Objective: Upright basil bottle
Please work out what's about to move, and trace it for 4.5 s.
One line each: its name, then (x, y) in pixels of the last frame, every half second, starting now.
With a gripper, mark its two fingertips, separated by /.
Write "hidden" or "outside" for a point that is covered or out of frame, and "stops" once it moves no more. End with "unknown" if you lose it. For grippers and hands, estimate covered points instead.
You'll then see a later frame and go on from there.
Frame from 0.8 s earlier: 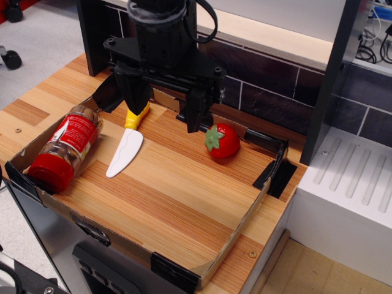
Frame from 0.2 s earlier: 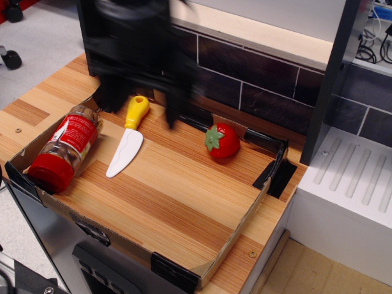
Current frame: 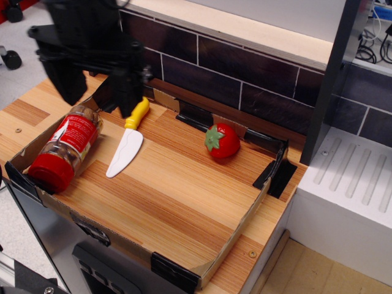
basil bottle with red cap: (67, 147) (67, 147) (67, 147) (67, 147) (67, 147) (68, 146) (70, 142) (69, 141) (60, 148) (66, 158)
black robot gripper: (72, 104)/(126, 117) (35, 137)/(88, 150) (13, 161)/(65, 172) (14, 169)/(65, 181) (15, 178)/(65, 189) (18, 177)/(69, 186) (22, 171)/(72, 182) (23, 162)/(72, 175) (17, 135)/(67, 145) (32, 112)/(85, 122)

